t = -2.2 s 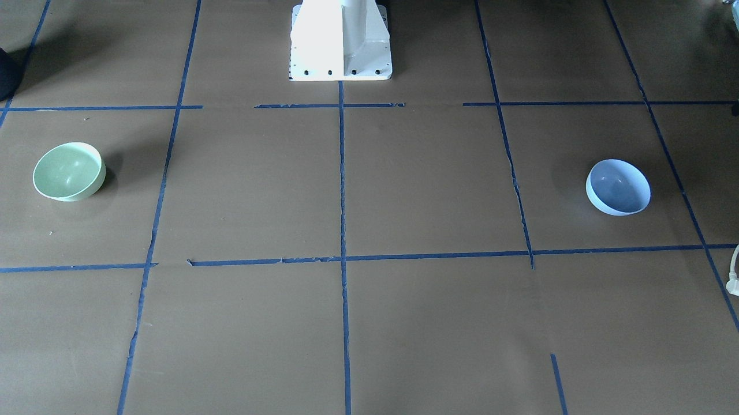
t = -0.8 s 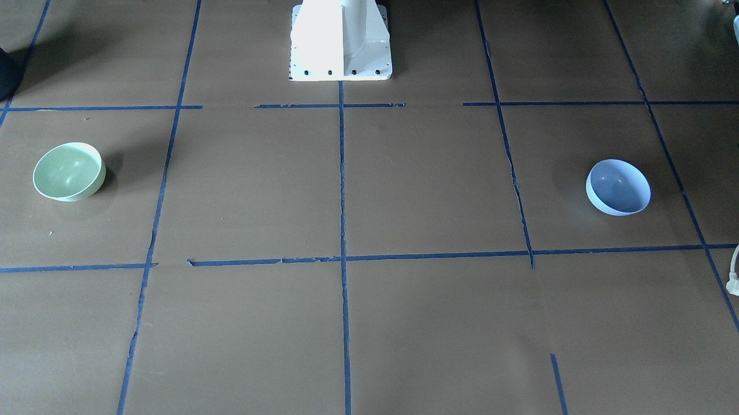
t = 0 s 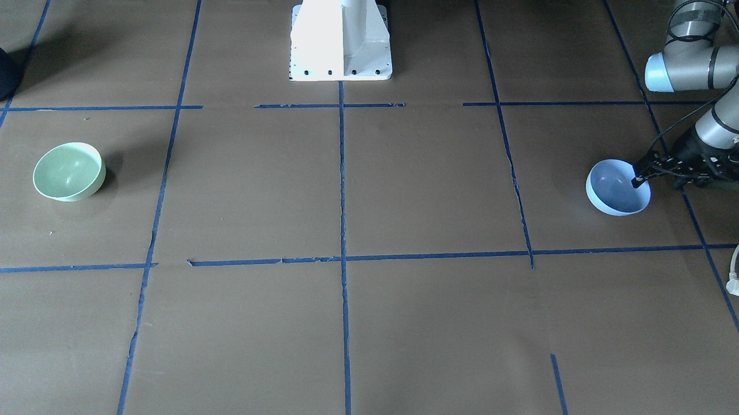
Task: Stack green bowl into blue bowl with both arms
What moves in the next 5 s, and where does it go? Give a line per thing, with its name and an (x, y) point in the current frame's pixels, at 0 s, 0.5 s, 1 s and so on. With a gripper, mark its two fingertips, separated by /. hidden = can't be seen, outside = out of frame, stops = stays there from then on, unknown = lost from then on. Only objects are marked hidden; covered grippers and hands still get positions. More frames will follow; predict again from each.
blue bowl: (618, 188) (618, 188) (576, 195) (530, 204) (477, 203) (412, 188) (347, 173) stops
robot's left gripper: (670, 190)/(633, 188) (653, 201)/(628, 202) (633, 205)/(631, 205) (587, 212)/(586, 212) (476, 203)/(474, 203) (380, 173)/(378, 174) (369, 172)/(367, 172) (372, 171)/(364, 171) (441, 173)/(404, 172) (630, 188)/(582, 176) outside

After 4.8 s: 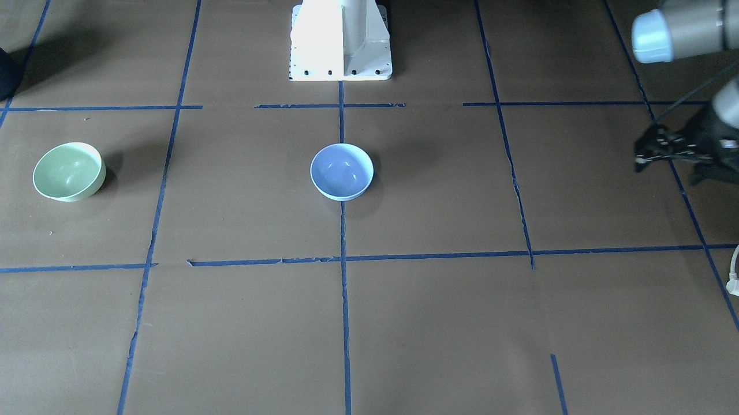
green bowl: (69, 172) (69, 172) (69, 172) (71, 173) (72, 173) (79, 174) (235, 164) (305, 161) (330, 161) (339, 163) (340, 165)
robot's left gripper: outside/(723, 157) outside stops
robot's right gripper: outside (11, 153)/outside (49, 166)/(9, 170) (57, 174)/(23, 176) (46, 178)/(42, 179) (83, 186)/(81, 186) (217, 174)/(215, 174) (304, 149)/(303, 149) (310, 156)/(309, 155) (316, 165)/(314, 165) (317, 167)/(314, 166)

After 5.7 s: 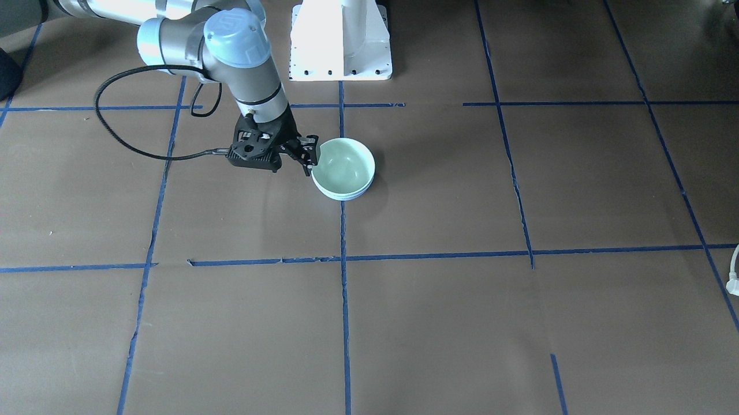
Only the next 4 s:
robot's right gripper: (289, 185)/(252, 182) (125, 211)/(73, 218) outside outside stops

